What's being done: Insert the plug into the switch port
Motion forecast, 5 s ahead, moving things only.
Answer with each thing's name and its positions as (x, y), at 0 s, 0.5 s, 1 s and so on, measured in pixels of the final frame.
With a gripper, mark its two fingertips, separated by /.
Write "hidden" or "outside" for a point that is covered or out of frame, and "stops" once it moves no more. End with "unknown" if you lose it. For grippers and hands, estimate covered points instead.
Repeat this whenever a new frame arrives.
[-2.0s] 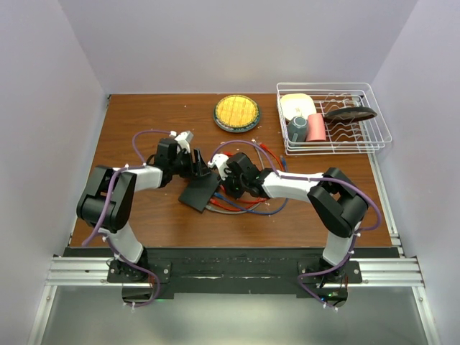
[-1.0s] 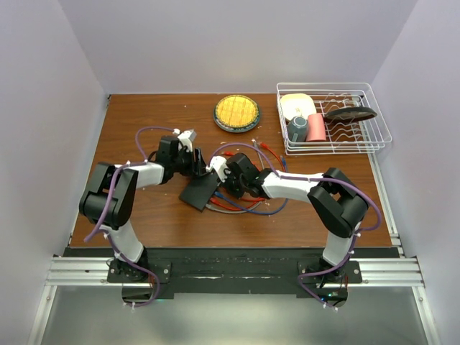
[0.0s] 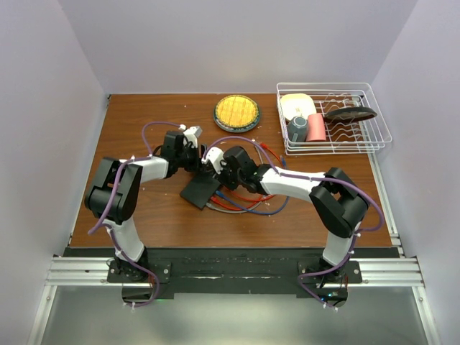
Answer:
robot's right gripper: (221, 182)/(224, 178) (225, 189)/(228, 184) (228, 193)/(230, 190) (227, 190)/(228, 188) (228, 188)/(229, 188) (231, 190)/(231, 189) (228, 186)/(229, 185) (227, 185)/(227, 185) stops

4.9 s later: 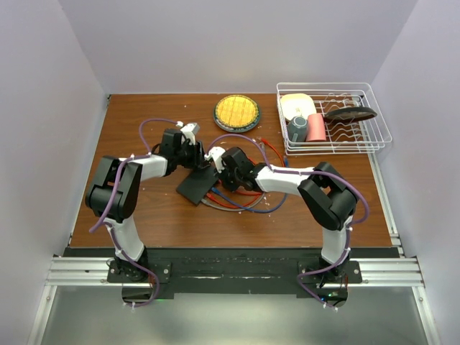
black network switch: (197, 185) (198, 184) (198, 184) (199, 183) (199, 182) (200, 181) (201, 182) (203, 178) (205, 183) (207, 189) (207, 190)
grey cable: (243, 183) (243, 183) (244, 183) (244, 183) (245, 183) (245, 183) (246, 183) (247, 182) (249, 184) (251, 187) (252, 188)
robot's left gripper: (203, 164)/(211, 164) (204, 164)/(212, 165) (205, 165)/(212, 166) (205, 165)/(212, 167) (206, 165)/(214, 167) (210, 164)/(217, 166) (209, 165)/(217, 167) (211, 162)/(219, 164) (203, 168)/(212, 168) (196, 178)/(210, 176) (182, 164)/(201, 162)
robot's right gripper: (224, 184)/(224, 183) (224, 182)/(224, 182) (223, 182)/(224, 182) (223, 182)/(223, 181) (223, 182)/(224, 181) (224, 181)/(225, 180) (226, 180)/(226, 180) (228, 178)/(228, 178) (223, 175)/(231, 170) (215, 152)/(235, 141) (222, 145)/(244, 134)

